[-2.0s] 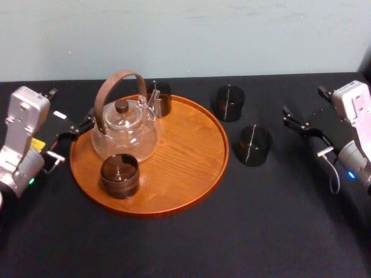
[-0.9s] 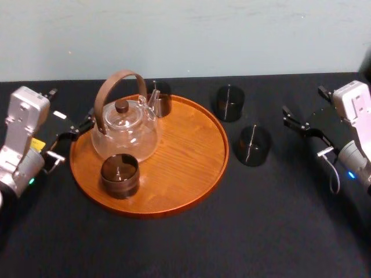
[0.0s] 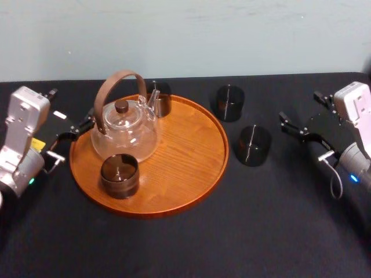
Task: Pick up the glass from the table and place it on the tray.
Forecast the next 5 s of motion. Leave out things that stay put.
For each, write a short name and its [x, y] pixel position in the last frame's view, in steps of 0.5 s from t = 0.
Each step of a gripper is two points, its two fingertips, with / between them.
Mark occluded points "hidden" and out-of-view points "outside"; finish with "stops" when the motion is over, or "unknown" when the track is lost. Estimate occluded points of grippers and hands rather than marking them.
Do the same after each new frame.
smoky glass cup: [254, 146] [254, 146] [254, 146] [254, 146] [254, 146] [253, 146] [250, 145] [250, 145] [250, 145] [252, 141] [256, 133]
robot's right gripper: [283, 117]/[315, 99] [275, 132]/[304, 113] [273, 149]/[300, 130] [264, 162]/[290, 143] [259, 161]/[285, 143] [249, 161]/[274, 143] [245, 159]/[269, 141] [241, 152]/[265, 135] [237, 150]/[262, 133] [239, 149]/[261, 134] [243, 145]/[266, 130]

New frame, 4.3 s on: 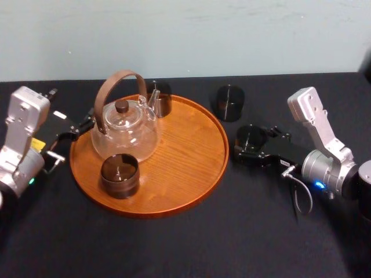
smoky glass cup: [250, 145] [254, 137] [258, 128] [256, 121] [232, 119] [208, 119] [194, 117] [188, 119] [188, 123] [189, 126] [189, 130]
robot's right gripper: [237, 150]/[262, 133] [240, 148]/[262, 133] [248, 137]/[271, 122] [245, 126]/[268, 109] [217, 126]/[238, 106] [194, 128]/[215, 107] [179, 123]/[200, 103] [175, 127]/[195, 107] [175, 131]/[195, 112] [177, 133]/[196, 115] [177, 138]/[196, 119]

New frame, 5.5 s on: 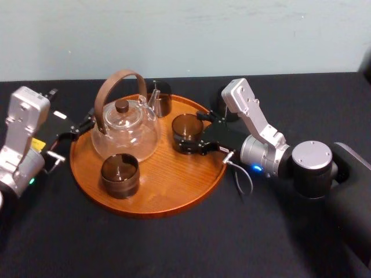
robot's right gripper: [176, 139]/[198, 118] [176, 139]/[198, 118] [183, 142]/[204, 121] [207, 148]/[229, 127] [232, 138]/[255, 120] [244, 124]/[269, 109] [235, 118]/[259, 104] [229, 113]/[253, 99] [228, 109]/[253, 96] [223, 105]/[247, 93] [221, 105]/[245, 93]

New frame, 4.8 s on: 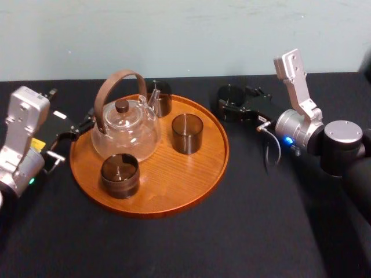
smoky glass cup: [230, 103] [230, 103] [229, 103] [228, 103] [228, 103] [230, 101] [239, 99] [251, 118] [241, 146] [225, 154] [208, 156]
robot's right gripper: [222, 104]/[246, 92] [220, 104]/[244, 93] [219, 103]/[243, 92] [220, 103]/[241, 92] [220, 103]/[241, 93] [221, 101]/[242, 91] [231, 97]/[253, 86] [245, 120]/[265, 105] [249, 147]/[267, 127] [212, 167]/[228, 143] [198, 168]/[213, 144]

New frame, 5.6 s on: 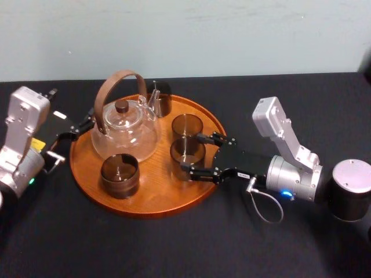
smoky glass cup: [188, 159] [180, 162] [173, 165] stops
robot's right gripper: [183, 166]/[198, 142] [175, 168]/[191, 144] [168, 172]/[183, 148] [166, 172]/[181, 149] [166, 174]/[181, 151] [167, 173]/[182, 150] [166, 175]/[183, 149] [166, 175]/[183, 149] [181, 176]/[198, 150] [204, 176]/[222, 151] [231, 145]/[252, 123]

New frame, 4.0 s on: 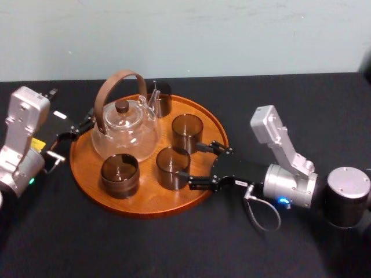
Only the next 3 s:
robot's right gripper: [181, 176]/[198, 150] [204, 176]/[222, 151] [231, 145]/[252, 123] [250, 104]/[278, 91] [256, 100]/[285, 89] stops

